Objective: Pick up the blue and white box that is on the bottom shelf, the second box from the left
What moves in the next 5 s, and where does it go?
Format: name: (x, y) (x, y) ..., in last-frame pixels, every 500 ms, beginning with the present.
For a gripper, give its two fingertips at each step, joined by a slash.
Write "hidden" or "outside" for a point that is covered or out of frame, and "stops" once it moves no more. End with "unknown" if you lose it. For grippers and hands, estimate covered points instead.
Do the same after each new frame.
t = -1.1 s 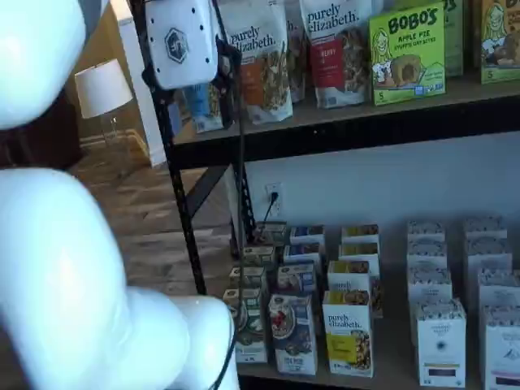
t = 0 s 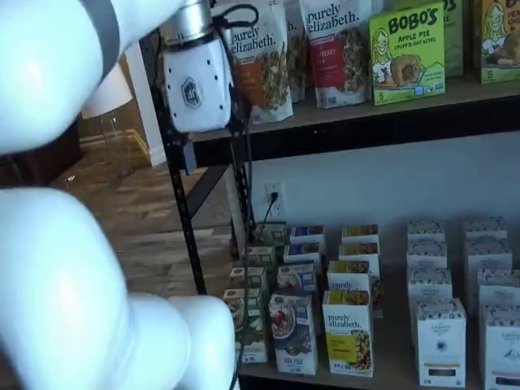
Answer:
gripper: (193, 168)/(238, 163) (202, 194)/(243, 192) (205, 219)/(245, 219) (213, 250)/(251, 251) (225, 274)/(261, 275) (230, 293)/(264, 294) (236, 295)/(270, 296) (242, 286)/(273, 287) (247, 287)/(278, 288) (255, 296)/(285, 298) (264, 297)/(293, 298)

